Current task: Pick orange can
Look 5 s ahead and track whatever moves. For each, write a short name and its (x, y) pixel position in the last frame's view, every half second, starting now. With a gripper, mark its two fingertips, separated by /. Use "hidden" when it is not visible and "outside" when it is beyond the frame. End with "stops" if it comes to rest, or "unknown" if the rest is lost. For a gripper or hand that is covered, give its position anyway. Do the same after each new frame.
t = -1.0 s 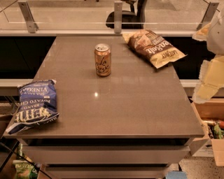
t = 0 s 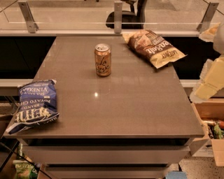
robot gripper: (194, 99)/(201, 36) (184, 98)/(204, 41) (172, 95)/(203, 44) (162, 92)/(197, 46) (159, 91)/(196, 45) (154, 90)/(192, 46) (142, 88)/(184, 47) (131, 85)/(174, 48) (120, 81)/(162, 49) (112, 78)/(153, 48) (105, 75)/(145, 49)

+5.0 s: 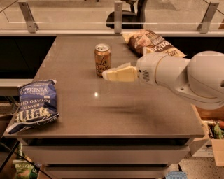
orange La Croix can: (103, 60) (103, 60) (103, 60) (103, 60) (103, 60) (102, 60) (99, 61) (97, 62) (96, 62) (97, 59) (98, 53)
robot gripper: (105, 75)/(145, 49) (99, 72)/(138, 49) (94, 69)/(132, 47) (89, 69)/(125, 46) (85, 69)/(120, 46) (83, 67)/(113, 47) (86, 61)/(102, 49) (87, 59)/(100, 49) (87, 59)/(99, 49) (87, 57)/(100, 46) (88, 52)/(100, 40)

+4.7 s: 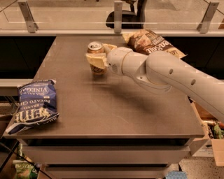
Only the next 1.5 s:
orange La Croix can: (97, 58) (98, 51) (99, 44) (100, 39)
robot gripper: (87, 56)/(100, 45) (88, 50)/(100, 38) (88, 43)/(101, 30) (88, 39)/(101, 24)

